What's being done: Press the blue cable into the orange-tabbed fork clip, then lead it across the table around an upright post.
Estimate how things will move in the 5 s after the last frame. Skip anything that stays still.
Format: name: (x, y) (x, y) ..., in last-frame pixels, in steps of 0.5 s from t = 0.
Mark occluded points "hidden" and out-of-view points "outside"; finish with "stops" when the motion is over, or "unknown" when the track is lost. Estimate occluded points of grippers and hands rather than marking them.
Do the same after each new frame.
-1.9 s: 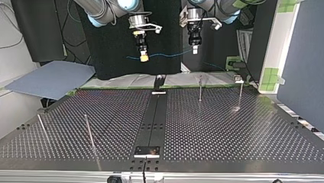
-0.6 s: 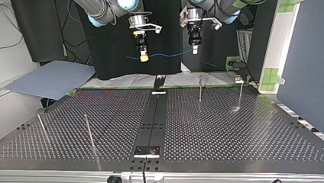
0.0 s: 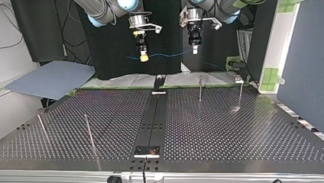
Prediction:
robot's left gripper: (195, 53) (195, 53) (195, 53) (195, 53) (195, 53) (195, 53) (195, 53) (195, 53) (194, 51) (194, 51) (198, 40)
robot's right gripper: (145, 58) (145, 58) (145, 58) (145, 58) (145, 58) (145, 58) (145, 58) (145, 58) (145, 55) (143, 51) (149, 57)

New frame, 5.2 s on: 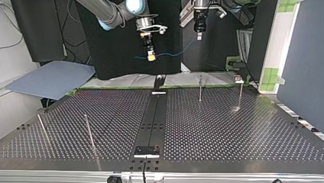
blue cable: (180, 54) (184, 62) (186, 66) (187, 69) (188, 72) (187, 75) (186, 77) stops
robot's left gripper: (199, 39) (201, 46) (202, 58) (207, 64) (216, 69) (213, 73) (210, 74) (209, 74) (209, 71) (210, 72) (211, 77)
robot's right gripper: (153, 58) (159, 61) (161, 63) (161, 65) (161, 72) (159, 78) (157, 78) stops

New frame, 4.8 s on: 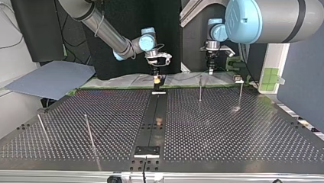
blue cable: (186, 78) (186, 80) (186, 80) (185, 78) (184, 79) (183, 82) (182, 85) (182, 86) stops
robot's left gripper: (211, 74) (211, 79) (210, 83) (210, 83) (208, 82) (209, 85) (212, 89) (213, 92) (212, 91) (210, 85) (211, 83)
robot's right gripper: (158, 80) (158, 81) (158, 81) (157, 81) (156, 83) (154, 88) (149, 92) stops

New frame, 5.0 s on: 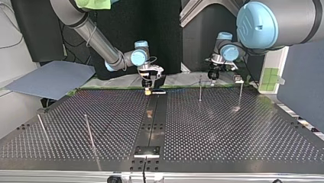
robot's left gripper: (211, 83) (206, 68) (205, 68) (206, 71) (207, 76) (206, 72) (204, 72) (203, 72) (203, 72) (199, 71) (194, 72)

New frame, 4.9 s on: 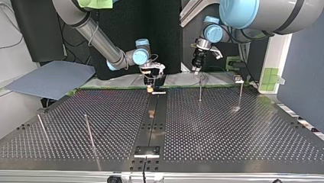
robot's left gripper: (195, 72) (191, 76) (190, 80) (191, 80) (191, 86) (192, 88) (192, 89) (192, 89) (192, 89) (186, 90) (185, 92)
robot's right gripper: (151, 88) (151, 88) (151, 88) (151, 88) (151, 88) (151, 88) (151, 88) (151, 88) (151, 88) (151, 91) (149, 95)

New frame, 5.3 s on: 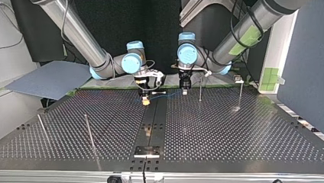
blue cable: (180, 91) (176, 100) (171, 112) (164, 124) (152, 125) (144, 124) (136, 124) (126, 126) (119, 126) (115, 123) (112, 124)
robot's left gripper: (185, 94) (185, 102) (187, 116) (185, 130) (166, 126) (152, 132) (135, 130) (123, 133) (113, 134) (105, 130) (102, 137)
robot's right gripper: (147, 101) (143, 109) (136, 119) (125, 128) (106, 134) (91, 135) (76, 136) (58, 137) (49, 138) (43, 139) (38, 137)

